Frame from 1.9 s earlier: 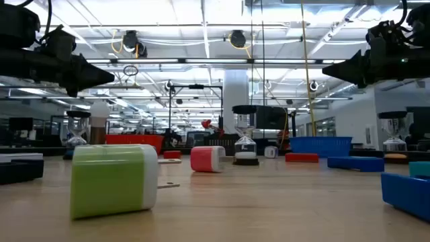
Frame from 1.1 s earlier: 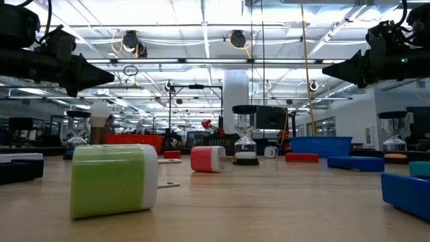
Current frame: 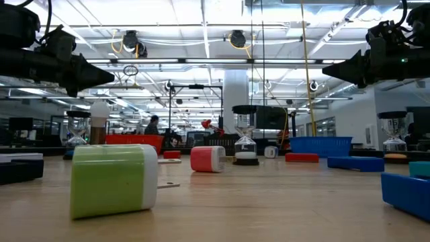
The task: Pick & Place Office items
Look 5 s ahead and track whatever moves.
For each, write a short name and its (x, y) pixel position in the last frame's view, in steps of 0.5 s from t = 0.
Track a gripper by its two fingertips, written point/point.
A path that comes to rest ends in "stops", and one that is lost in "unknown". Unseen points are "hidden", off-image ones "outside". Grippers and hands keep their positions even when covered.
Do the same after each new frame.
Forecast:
robot's left gripper: (115, 79)/(115, 78) (115, 79)/(115, 78) (115, 79)/(115, 78) (115, 79)/(115, 78) (115, 79)/(115, 78) (115, 69)/(116, 67) (117, 78)/(117, 77) (128, 71)/(128, 71) (141, 75)/(141, 75) (171, 83)/(171, 83) (177, 111)/(184, 111)

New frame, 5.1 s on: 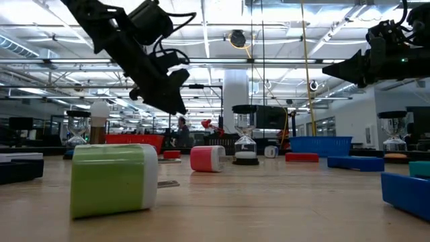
small red stapler: (172, 155) (172, 155) (172, 154) (173, 154) (171, 153) hidden (177, 138) (188, 119) (201, 125) (214, 131) hidden
robot's left gripper: (177, 114)/(187, 113) (167, 134)/(184, 134) (165, 150)/(183, 150) (161, 158)/(177, 161) (158, 154)/(166, 159) (161, 140)/(169, 147) (176, 135)/(183, 141) (187, 115)/(193, 113) (202, 102)/(210, 98) (218, 128)/(227, 126) (214, 135)/(225, 133)
robot's right gripper: (324, 83)/(324, 84) (324, 83)/(324, 83) (324, 83)/(324, 84) (324, 84)/(324, 84) (324, 84)/(324, 84) (324, 84)/(324, 84) (324, 84)/(324, 84) (323, 78)/(323, 78) (320, 75)/(320, 75) (316, 80)/(316, 80) (315, 78)/(315, 79)

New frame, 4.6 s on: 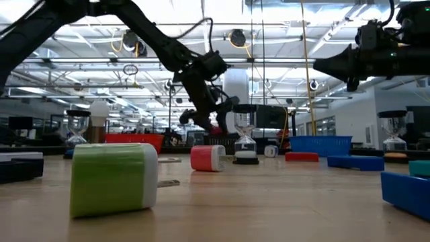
robot's left gripper: (216, 134)/(225, 132) (212, 137)/(223, 134) (209, 134)/(222, 132) (200, 110)/(204, 110) (177, 91)/(178, 90) (153, 80)/(153, 79) (154, 75)/(154, 75) (153, 85)/(153, 85) stops
robot's right gripper: (315, 79)/(315, 80) (315, 78)/(315, 79) (315, 78)/(315, 79) (315, 80)/(315, 80) (315, 80)/(315, 80) (315, 80)/(315, 80) (315, 80)/(315, 80) (315, 80)/(315, 80) (315, 78)/(315, 78) (309, 53)/(309, 53) (327, 98)/(327, 98)

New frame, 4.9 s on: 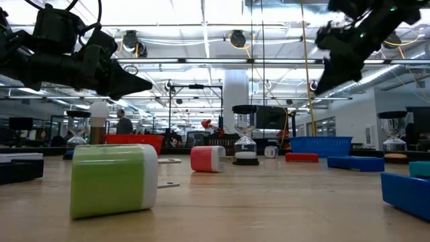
hourglass with orange sand: (394, 137) (394, 137) (394, 137) (391, 137) (367, 132) (335, 135) (328, 137) (327, 137) (325, 134) (317, 111) (324, 133)
robot's right gripper: (317, 95)/(317, 95) (376, 96)/(381, 96) (388, 107)/(398, 105) (393, 124)/(399, 121) (366, 122)/(374, 121) (330, 129)/(336, 128) (327, 124)/(335, 122) (319, 130)/(330, 130) (313, 124)/(322, 125) (311, 107)/(321, 107) (314, 127)/(324, 126)

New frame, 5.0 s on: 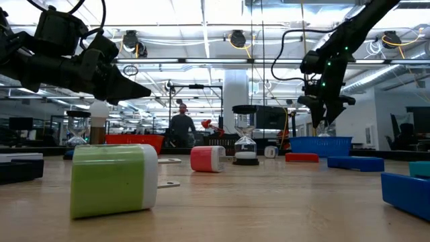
robot's left gripper: (151, 92)/(151, 91) (151, 93)/(151, 92) (151, 93)/(151, 93) (151, 93)/(151, 93) (157, 98)/(157, 98) (156, 106)/(156, 106) (149, 123)/(153, 123) (138, 153)/(143, 158) (134, 133)/(132, 135) (127, 135)/(121, 137) (125, 143)/(117, 146)
robot's right gripper: (314, 127)/(324, 126) (315, 129)/(325, 128) (316, 132)/(328, 131) (313, 105)/(324, 104) (297, 90)/(298, 90) (279, 72)/(279, 72) stops

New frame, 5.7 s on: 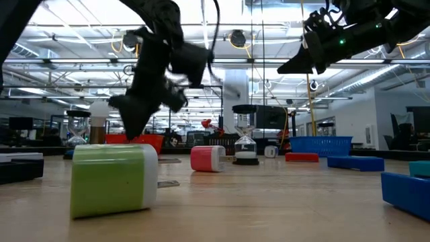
purple and white charger plug: hidden hidden hidden hidden (146, 149) hidden hidden hidden hidden hidden (171, 126)
robot's left gripper: (131, 133)/(125, 136) (113, 135)/(121, 137) (108, 141)/(123, 145) (115, 152)/(123, 156) (144, 149)/(143, 152) (139, 150)/(151, 150) (144, 150)/(156, 148) (143, 150)/(153, 149) (143, 158)/(153, 157) (147, 151)/(151, 151) (190, 123)/(194, 122)

